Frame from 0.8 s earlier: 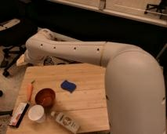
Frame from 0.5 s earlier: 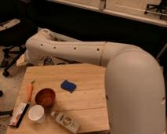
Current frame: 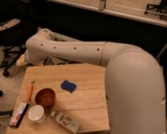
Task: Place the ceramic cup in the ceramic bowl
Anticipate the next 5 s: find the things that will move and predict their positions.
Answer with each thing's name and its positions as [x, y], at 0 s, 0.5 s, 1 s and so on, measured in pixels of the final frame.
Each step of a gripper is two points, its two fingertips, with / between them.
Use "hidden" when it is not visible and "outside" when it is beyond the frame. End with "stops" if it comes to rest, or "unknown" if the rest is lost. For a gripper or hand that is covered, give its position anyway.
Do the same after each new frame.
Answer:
white cup: [37, 114] [37, 114] [37, 114] [37, 114] [37, 114] [37, 114] [37, 114] [37, 114] [40, 114] [40, 111] [33, 101]
red-brown ceramic bowl: [45, 98] [45, 98] [45, 98] [45, 98] [45, 98] [45, 98] [45, 98] [45, 98] [46, 97] [46, 95] [46, 94]
robot's right gripper: [39, 66]/[16, 66] [39, 66]/[16, 66] [39, 66]/[16, 66] [38, 72]/[14, 72] [39, 88]/[13, 90] [44, 102]/[17, 105] [51, 112]/[26, 115] [55, 114]/[33, 117] [55, 111]/[42, 113] [46, 108]/[44, 108] [37, 100]/[35, 100]

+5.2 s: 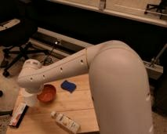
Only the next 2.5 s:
white cup: [30, 97] [42, 91] [45, 92] stops
robot's right gripper: [35, 95]/[34, 95] [47, 90]/[46, 90] [51, 91]/[49, 91] [51, 92]/[50, 92] [54, 90]/[44, 90] [58, 91]/[40, 90]

